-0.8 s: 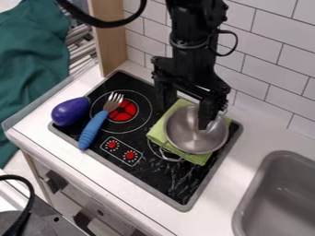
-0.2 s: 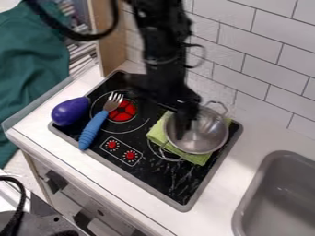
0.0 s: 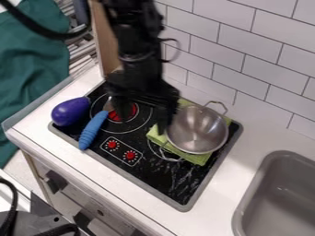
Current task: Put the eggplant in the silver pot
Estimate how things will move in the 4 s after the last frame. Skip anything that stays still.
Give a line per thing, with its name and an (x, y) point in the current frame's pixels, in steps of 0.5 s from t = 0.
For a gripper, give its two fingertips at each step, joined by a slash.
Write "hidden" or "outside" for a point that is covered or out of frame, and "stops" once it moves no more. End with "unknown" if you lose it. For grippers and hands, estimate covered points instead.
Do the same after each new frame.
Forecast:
purple toy eggplant: (70, 111) (70, 111) (70, 111) (71, 112) (73, 114) (89, 97) (115, 68) (176, 108) (195, 137)
black robot gripper: (123, 121)/(161, 134) (69, 114)/(106, 120) (54, 109)/(89, 113) (54, 112)/(87, 115) (58, 118)/(89, 120) (74, 100)/(104, 104) (97, 69)/(129, 75) (159, 108)/(193, 119) (173, 122)/(211, 135)

